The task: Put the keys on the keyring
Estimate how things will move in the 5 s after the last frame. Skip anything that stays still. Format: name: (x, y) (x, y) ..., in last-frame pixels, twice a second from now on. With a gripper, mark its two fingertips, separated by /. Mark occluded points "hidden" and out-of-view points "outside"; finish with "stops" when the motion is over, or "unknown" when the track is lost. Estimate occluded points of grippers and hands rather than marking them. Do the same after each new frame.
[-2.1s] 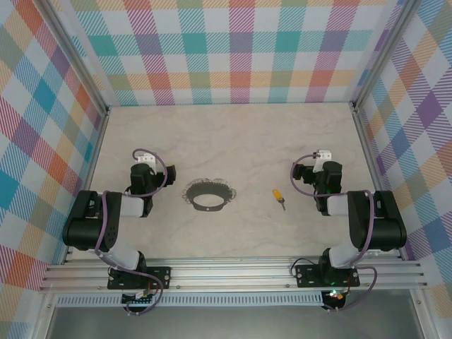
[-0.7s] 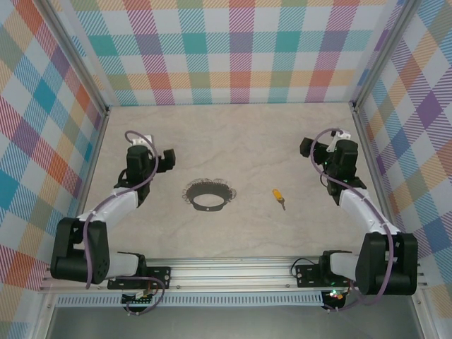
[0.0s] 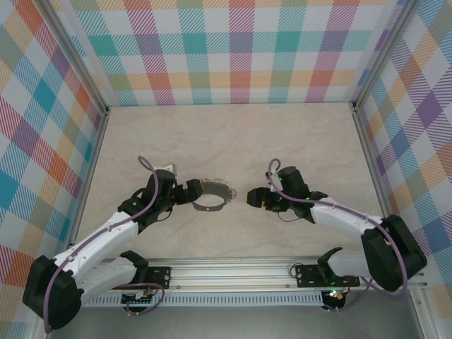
robot's left gripper: (175, 191)/(198, 185) (176, 197)/(199, 191) (177, 198)/(199, 192) (177, 201)/(199, 196) (178, 200)/(199, 194) (177, 200)/(198, 195) (201, 201)/(216, 203) (223, 200)/(230, 205) (226, 200)/(231, 203) stops
robot's right gripper: (247, 199)/(257, 202) (228, 202)/(238, 204) (222, 195)/(231, 198) (223, 195)/(232, 197) (232, 205)/(242, 204) (229, 207)/(238, 205) (237, 201)/(248, 200) (251, 199)/(265, 201) (254, 202)/(269, 205) stops

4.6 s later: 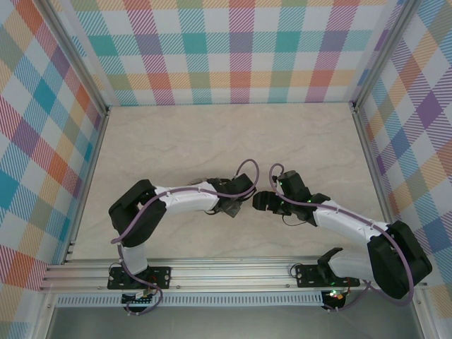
metal key organizer plate with rings: (209, 194) (209, 194) (209, 194) (212, 210) (226, 202) (228, 191) (230, 178) (240, 181) (242, 182) (243, 178) (243, 178)
robot's left gripper: (226, 200)/(230, 204) (227, 200)/(231, 203) (226, 198)/(230, 201) (229, 197)/(229, 197) (236, 178)/(236, 178) (230, 161)/(230, 161) (224, 163)/(224, 163) (237, 160)/(237, 160) (243, 160)/(243, 160) stops
robot's right gripper: (255, 202)/(270, 204) (255, 202)/(270, 205) (255, 202)/(271, 205) (256, 202)/(271, 204) (255, 199)/(270, 201) (255, 185)/(270, 188) (253, 183)/(265, 184) (255, 165)/(263, 162) (253, 163)/(256, 159) (255, 165)/(257, 161) (251, 161)/(253, 158)

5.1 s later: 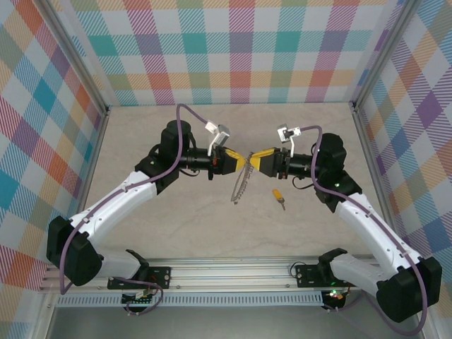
metal key organizer plate with rings: (242, 178) (242, 183) (245, 178) (244, 179) (244, 179) (245, 174) (246, 173) (247, 171) (248, 168) (250, 166) (255, 172)
robot's left gripper: (244, 161)/(244, 161) (244, 160)/(244, 160) (244, 160)/(244, 160) (246, 160)/(246, 160) (244, 154)/(247, 161) (226, 145)/(235, 152) (237, 151)/(242, 154) (243, 149)/(246, 151) (247, 150)/(248, 151) (251, 144)/(251, 144) (253, 149)/(253, 149)
robot's right gripper: (251, 160)/(252, 157) (249, 162)/(250, 160) (247, 163)/(248, 161) (246, 163)/(247, 161) (247, 161)/(247, 161) (248, 160)/(248, 160) (250, 155)/(250, 155) (250, 153)/(250, 153) (250, 154)/(250, 154) (253, 147)/(255, 145) (271, 145)/(274, 143)

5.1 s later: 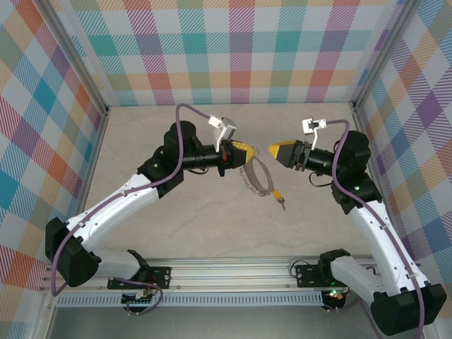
robot's left gripper: (253, 152)/(253, 152) (251, 153)/(251, 153) (253, 152)/(253, 153) (255, 152)/(255, 152) (256, 151)/(256, 151) (256, 152)/(256, 152) (256, 151)/(256, 152) (257, 152)/(257, 152) (257, 152)/(257, 152) (247, 142)/(250, 149) (252, 138)/(254, 142)
robot's right gripper: (270, 148)/(273, 146) (267, 157)/(267, 153) (266, 155)/(266, 152) (269, 158)/(269, 154) (273, 156)/(274, 152) (268, 153)/(268, 149) (264, 154)/(264, 151) (260, 153)/(260, 151) (259, 153)/(259, 153) (260, 150)/(260, 150) (262, 144)/(262, 144)

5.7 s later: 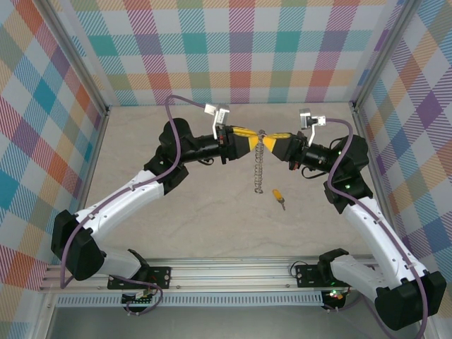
metal key organizer plate with rings: (259, 162) (258, 161) (259, 161) (260, 163) (261, 164) (260, 163) (259, 163) (261, 166) (264, 171) (257, 176) (261, 175)
robot's left gripper: (257, 136)/(259, 140) (256, 134)/(260, 140) (253, 130)/(260, 139) (245, 127)/(255, 136) (257, 139)/(261, 145) (260, 137)/(263, 142) (262, 139)/(263, 141) (262, 145)/(262, 145) (261, 150)/(261, 150) (263, 156)/(263, 156) (264, 155)/(264, 155)
robot's right gripper: (264, 140)/(264, 140) (264, 139)/(264, 139) (265, 139)/(265, 139) (265, 141)/(265, 141) (265, 141)/(265, 141) (264, 141)/(264, 141) (264, 141)/(264, 141) (269, 142)/(270, 140) (271, 153)/(273, 149) (269, 156)/(270, 152) (269, 156)/(269, 153)

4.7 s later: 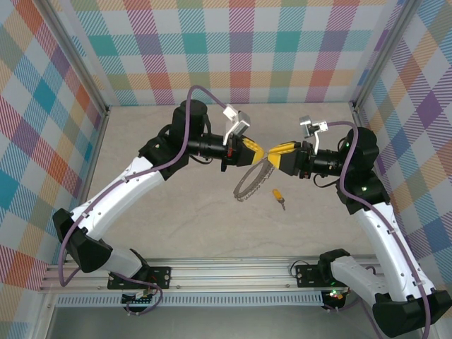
metal key organizer plate with rings: (254, 177) (266, 173) (265, 177) (262, 168) (265, 161) (267, 157) stops
robot's left gripper: (264, 155)/(264, 155) (265, 155)/(265, 155) (265, 146)/(267, 151) (254, 135)/(259, 141) (256, 130)/(260, 134) (260, 130)/(262, 133) (265, 132)/(267, 134) (267, 129)/(269, 132) (266, 127)/(270, 131) (262, 127)/(269, 132) (262, 125)/(267, 131)
robot's right gripper: (269, 157)/(270, 153) (268, 156)/(268, 153) (268, 151)/(268, 151) (269, 142)/(269, 142) (273, 133)/(273, 133) stops

